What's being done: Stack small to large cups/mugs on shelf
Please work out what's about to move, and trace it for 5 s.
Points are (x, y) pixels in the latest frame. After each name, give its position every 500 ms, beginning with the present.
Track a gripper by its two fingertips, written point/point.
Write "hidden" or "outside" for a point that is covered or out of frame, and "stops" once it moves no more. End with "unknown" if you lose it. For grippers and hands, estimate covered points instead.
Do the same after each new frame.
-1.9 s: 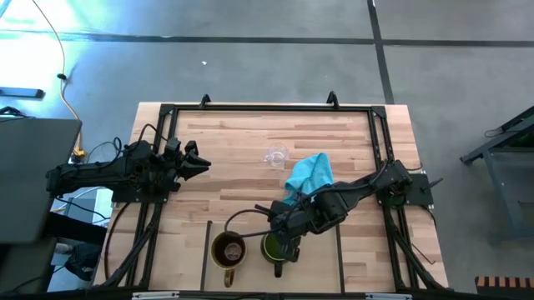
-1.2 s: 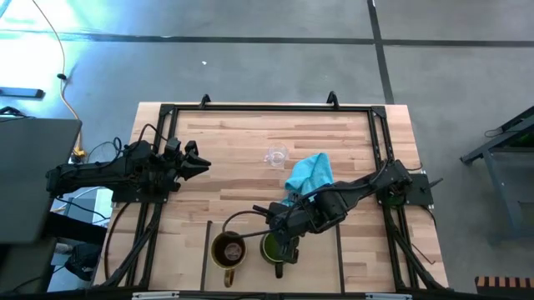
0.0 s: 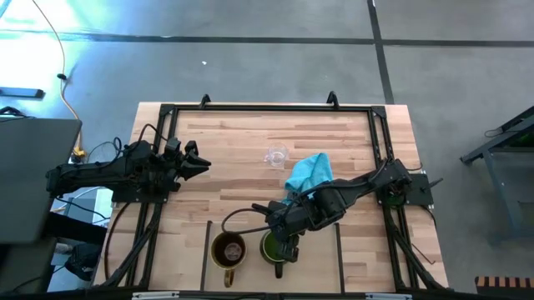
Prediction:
robot's right gripper: (277, 239)/(279, 231) (277, 241)/(279, 233) (277, 241)/(279, 232) (276, 239)/(278, 230) (277, 239)/(279, 228) (278, 238)/(280, 227) (278, 238)/(279, 227) (286, 231)/(286, 219) (304, 220)/(302, 207) (318, 196)/(314, 182) (336, 179)/(332, 165)

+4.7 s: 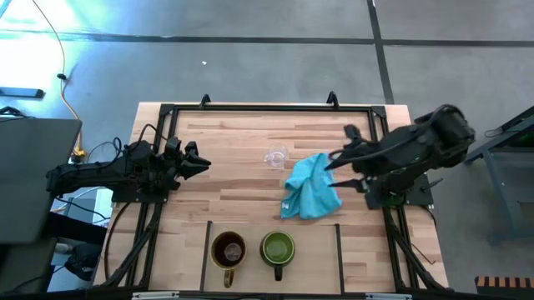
robot's right gripper: (327, 186)/(324, 172) (338, 178)/(334, 163) (360, 163)/(356, 148) (378, 163)/(372, 147) (385, 164)/(380, 148) (384, 166)/(379, 152) (370, 173)/(366, 160) (351, 171)/(347, 159) (330, 165)/(327, 155) (317, 166)/(313, 158) (300, 167)/(296, 160)

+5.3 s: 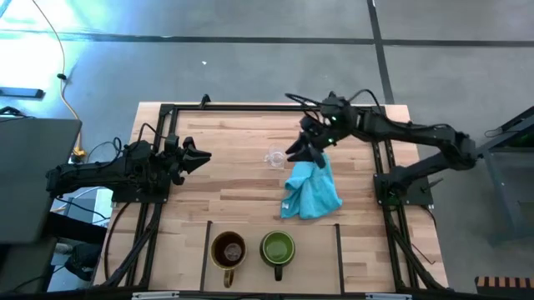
robot's right gripper: (287, 160)/(286, 154) (281, 157)/(282, 151) (282, 142)/(287, 138) (289, 141)/(294, 140) (286, 153)/(290, 152) (286, 148)/(291, 147) (284, 150)/(289, 150) stops

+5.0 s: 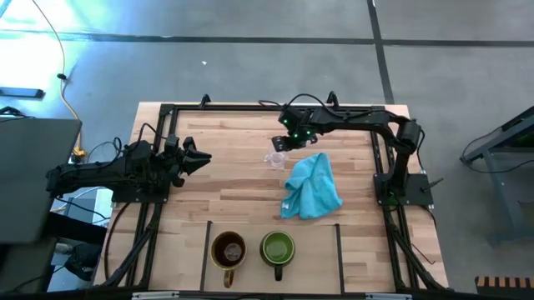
clear plastic cup: (277, 156) (277, 156) (275, 156) (274, 155) (273, 154) (270, 148) (271, 152) (272, 157) (276, 152) (282, 154) (296, 158)
robot's right gripper: (282, 149)/(287, 148) (281, 150)/(286, 149) (281, 149)/(282, 149) (281, 150)/(281, 150) (279, 145)/(279, 145) (277, 141)/(277, 141) (279, 145)/(279, 145) (279, 149)/(279, 149) (281, 144)/(281, 144) (287, 142)/(287, 142) (303, 143)/(303, 143)

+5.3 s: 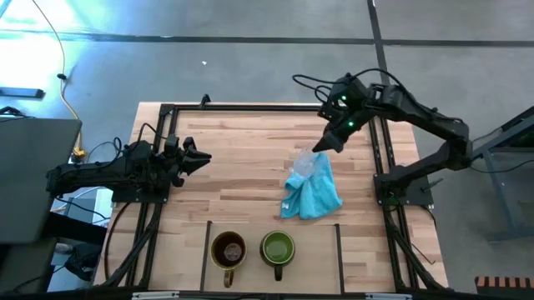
clear plastic cup: (306, 163) (313, 187) (320, 210) (322, 225) (325, 236) (325, 246) (325, 254) (325, 256) (327, 256) (324, 254) (322, 252)
robot's right gripper: (312, 150)/(312, 150) (317, 173)/(317, 173) (323, 195)/(323, 195) (325, 209)/(325, 209) (329, 220)/(329, 220) (329, 233)/(329, 233) (330, 239)/(330, 239) (328, 239)/(328, 239) (332, 237)/(332, 237) (326, 236)/(326, 236) (321, 232)/(321, 232)

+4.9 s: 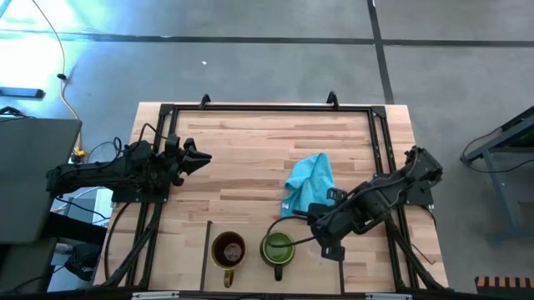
robot's right gripper: (321, 231)/(321, 231) (321, 236)/(321, 236) (322, 237)/(322, 237) (321, 236)/(321, 236) (321, 238)/(321, 238) (320, 239)/(320, 239) stops

